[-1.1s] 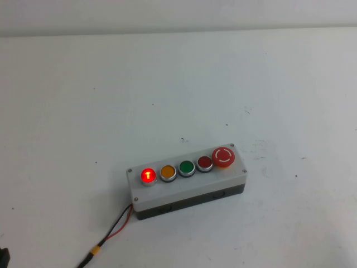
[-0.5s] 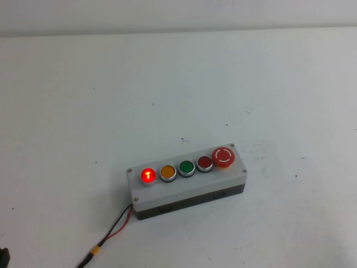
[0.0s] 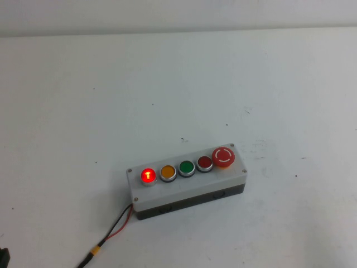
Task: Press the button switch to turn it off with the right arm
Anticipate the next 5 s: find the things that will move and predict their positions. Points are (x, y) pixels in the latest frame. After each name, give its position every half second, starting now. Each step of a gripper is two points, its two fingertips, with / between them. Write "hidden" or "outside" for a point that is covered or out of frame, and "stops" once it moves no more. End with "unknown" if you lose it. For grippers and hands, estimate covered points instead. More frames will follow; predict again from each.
robot's right gripper: outside outside outside (273, 165)/(273, 165) (162, 175)/(162, 175) (147, 168)/(147, 168) (147, 169)/(147, 169) (142, 167)/(142, 167) (146, 116)/(147, 116) (231, 155)/(231, 155) (287, 206)/(287, 206)

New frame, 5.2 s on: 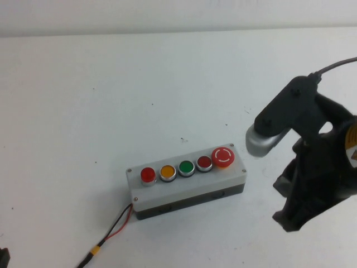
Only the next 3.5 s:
robot's right gripper: (282, 187)/(282, 187) outside outside outside outside outside stops

